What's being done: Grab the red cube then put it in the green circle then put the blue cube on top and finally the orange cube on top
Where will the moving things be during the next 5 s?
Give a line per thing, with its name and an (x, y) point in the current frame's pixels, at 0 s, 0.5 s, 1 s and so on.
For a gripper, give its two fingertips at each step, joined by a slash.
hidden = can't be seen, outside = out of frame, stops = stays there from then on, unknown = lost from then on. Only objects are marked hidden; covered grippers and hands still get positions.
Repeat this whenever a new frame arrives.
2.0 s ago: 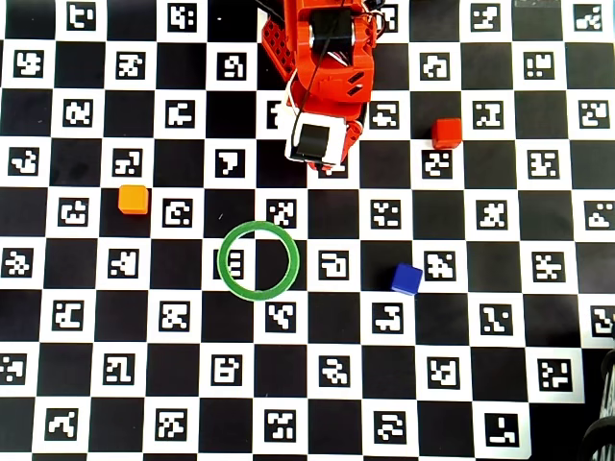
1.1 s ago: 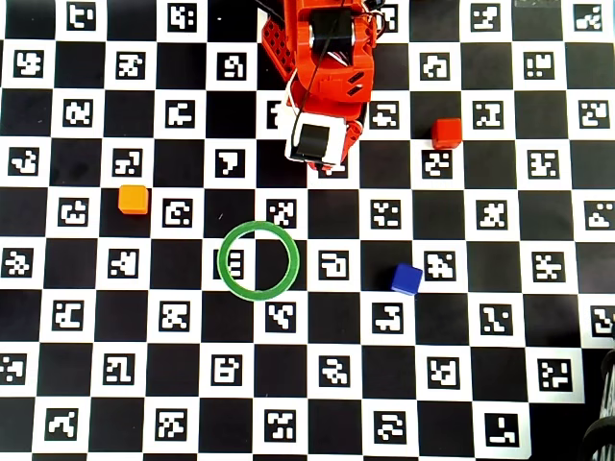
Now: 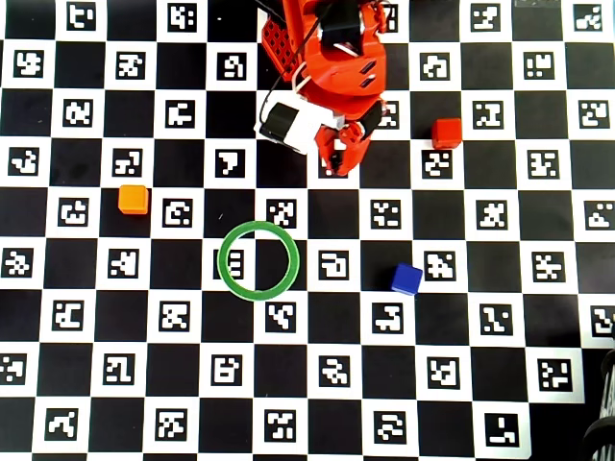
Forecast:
red robot gripper: (332, 170)/(338, 175) (382, 152)/(386, 161) (406, 128)/(404, 161) (454, 109)/(447, 174) (459, 107)/(456, 175) (465, 105)/(464, 175) (467, 107)/(472, 179) (459, 115)/(461, 189) (453, 123)/(453, 198) (450, 126)/(451, 182) (449, 127)/(449, 154)

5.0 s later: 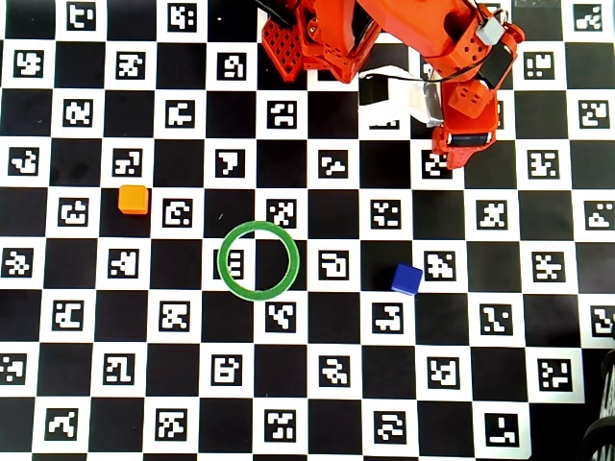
red robot gripper: (449, 127)/(449, 154) (450, 130)/(451, 157) (426, 158)/(427, 184) (366, 194)/(371, 220) (306, 220)/(309, 246) (269, 240)/(269, 267) (263, 244)/(263, 271) (266, 245)/(265, 271) (268, 244)/(267, 271) (268, 243)/(267, 271) (265, 241)/(264, 287)

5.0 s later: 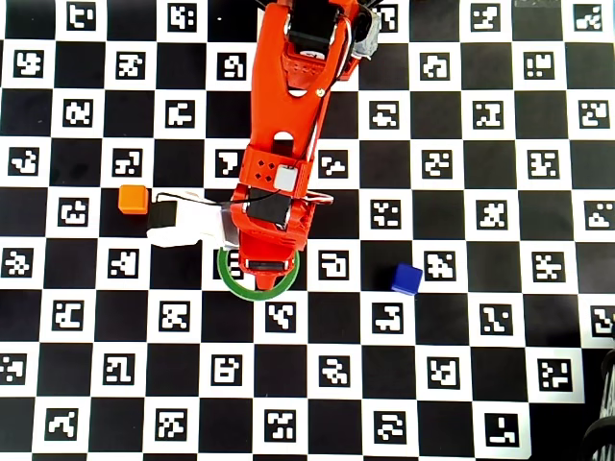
red robot gripper: (265, 241)/(264, 287) (258, 236)/(250, 302) (310, 224)/(300, 297) (392, 226)/(385, 299) (409, 249)/(405, 320) (409, 254)/(401, 323) (410, 260)/(397, 329) (410, 265)/(389, 329) (408, 267)/(389, 316) (406, 269)/(397, 295) (354, 254)/(348, 280)

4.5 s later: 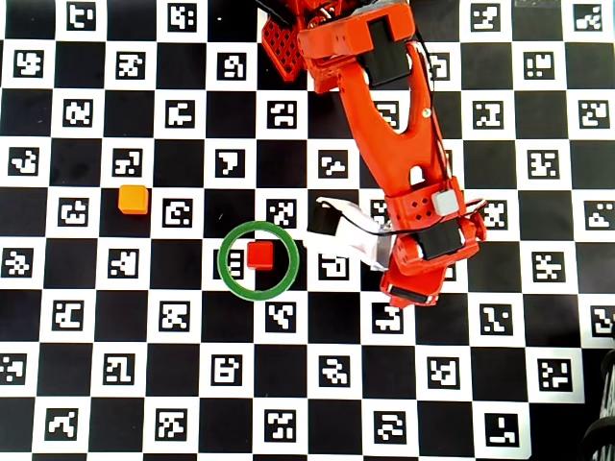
red robot gripper: (406, 269)/(397, 295) (354, 254)/(348, 280) (303, 239)/(299, 265) (270, 231)/(269, 258) (266, 234)/(265, 262) (261, 237)/(262, 266) (258, 231)/(259, 268) (254, 219)/(257, 270) (251, 207)/(255, 271) (199, 184)/(201, 255) (138, 177)/(142, 246)

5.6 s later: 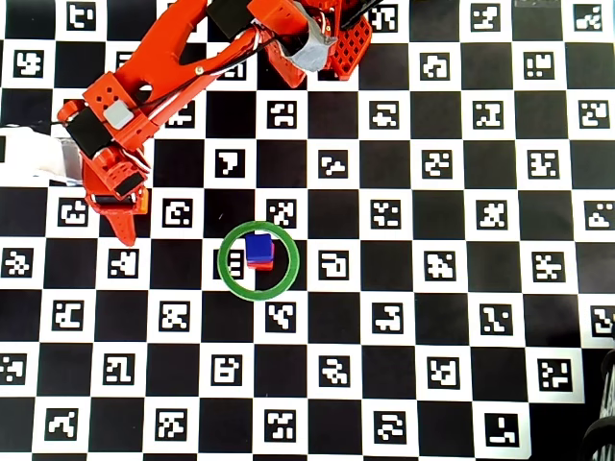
red robot gripper: (127, 179)/(131, 245) (133, 184)/(136, 250) (132, 186)/(135, 251) (132, 187)/(136, 247) (132, 187)/(137, 240) (138, 186)/(141, 229) (144, 185)/(146, 219) (177, 195)/(176, 223) (249, 221)/(247, 248) (262, 230)/(260, 258) (260, 232)/(259, 261)

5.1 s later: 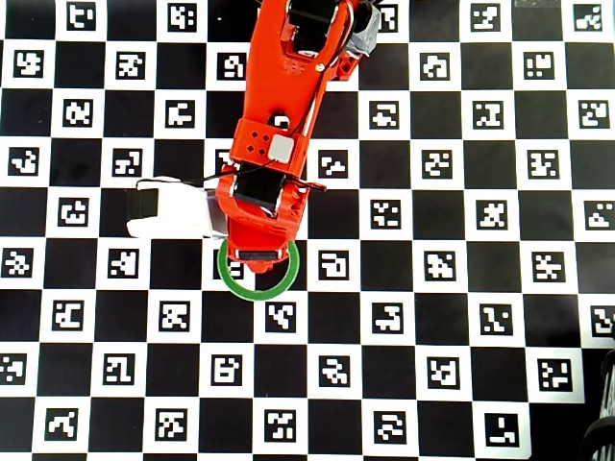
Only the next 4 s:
red robot gripper: (259, 232)/(258, 261) (259, 232)/(258, 278) (262, 226)/(259, 288) (281, 190)/(276, 266) (325, 151)/(325, 216) (317, 163)/(325, 197) (310, 171)/(324, 181) (311, 166)/(321, 171) (314, 163)/(321, 165)

